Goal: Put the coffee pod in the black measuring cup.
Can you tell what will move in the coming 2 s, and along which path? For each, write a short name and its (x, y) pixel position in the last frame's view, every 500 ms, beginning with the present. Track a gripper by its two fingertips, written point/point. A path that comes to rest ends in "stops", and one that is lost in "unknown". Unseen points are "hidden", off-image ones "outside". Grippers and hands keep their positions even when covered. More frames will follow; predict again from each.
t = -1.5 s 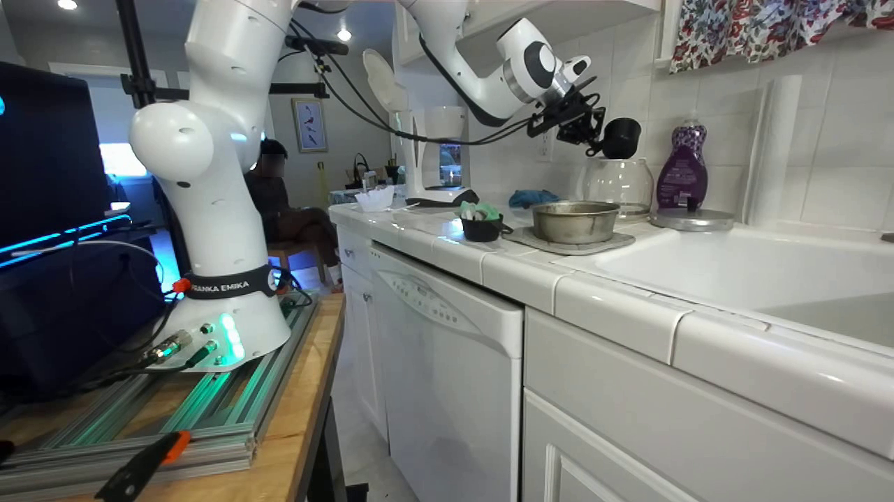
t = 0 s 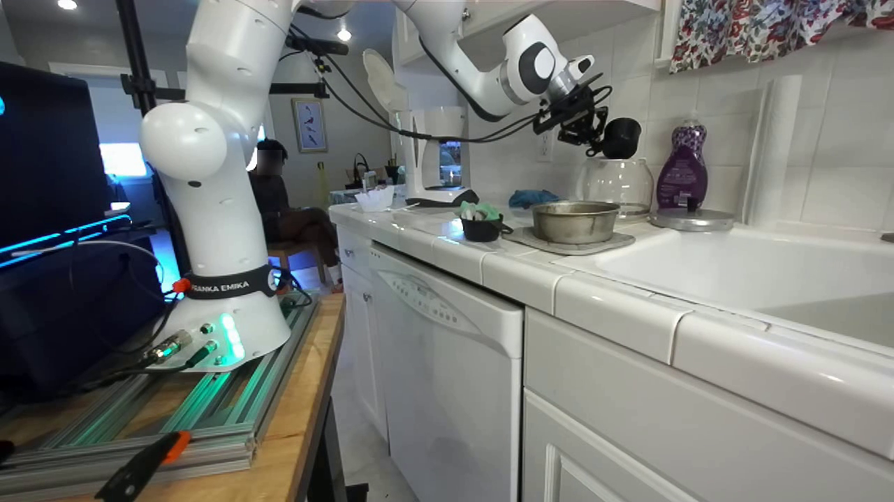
gripper: (599, 150)/(599, 150) (596, 147)/(595, 147) (586, 143)/(586, 143) (575, 127)/(575, 127) (552, 145)/(551, 145)

